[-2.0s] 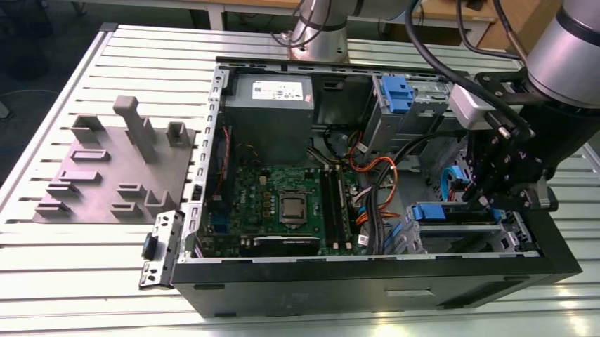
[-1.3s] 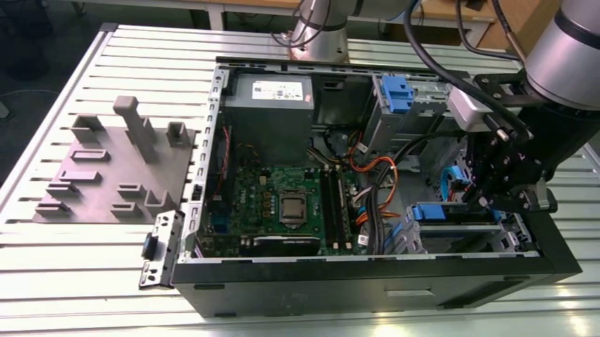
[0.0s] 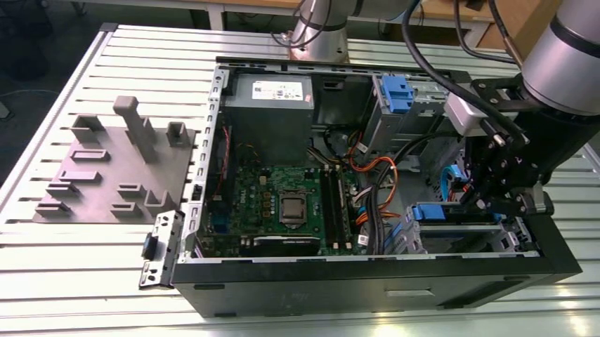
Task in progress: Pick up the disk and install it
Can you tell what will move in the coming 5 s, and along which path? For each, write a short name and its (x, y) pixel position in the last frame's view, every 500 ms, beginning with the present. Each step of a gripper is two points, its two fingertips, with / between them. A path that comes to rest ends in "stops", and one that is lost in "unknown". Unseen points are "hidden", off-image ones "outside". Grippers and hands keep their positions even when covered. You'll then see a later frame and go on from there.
gripper: (470, 205)/(472, 209) (470, 205)/(472, 210) (470, 205)/(472, 210) (472, 199)/(477, 208) (473, 197)/(478, 207) (476, 202)/(476, 202) (476, 202)/(476, 202) (476, 202)/(476, 202) (476, 202)/(476, 202) (473, 202)/(473, 202) (477, 198)/(478, 198)

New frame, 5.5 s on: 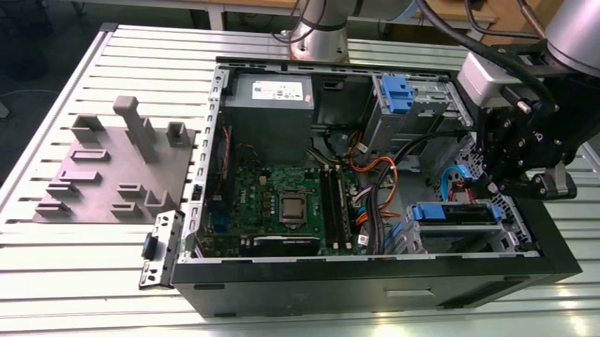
gripper: (482, 194)/(482, 194) (482, 192)/(483, 193) (483, 189)/(483, 190) (482, 186)/(483, 187) (481, 183)/(481, 183) stops

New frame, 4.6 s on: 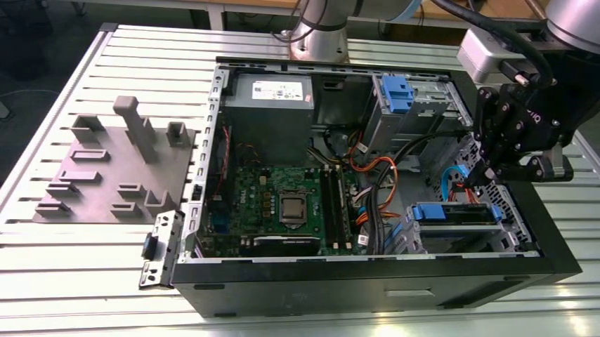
gripper: (478, 181)/(479, 181) (478, 181)/(479, 181) (478, 181)/(478, 181) (478, 181)/(478, 181) (478, 180)/(478, 181) (476, 176)/(481, 186) (475, 176)/(481, 186) (475, 176)/(481, 186) (474, 175)/(479, 185) (470, 177)/(475, 187) (466, 178)/(471, 187)

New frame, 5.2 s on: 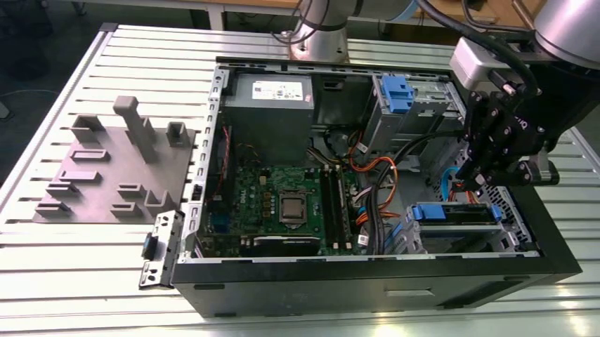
gripper: (465, 178)/(470, 187) (465, 177)/(469, 187) (465, 179)/(467, 183) (465, 180)/(466, 184) (464, 188)/(466, 192) (464, 190)/(465, 194) (464, 194)/(466, 198) stops

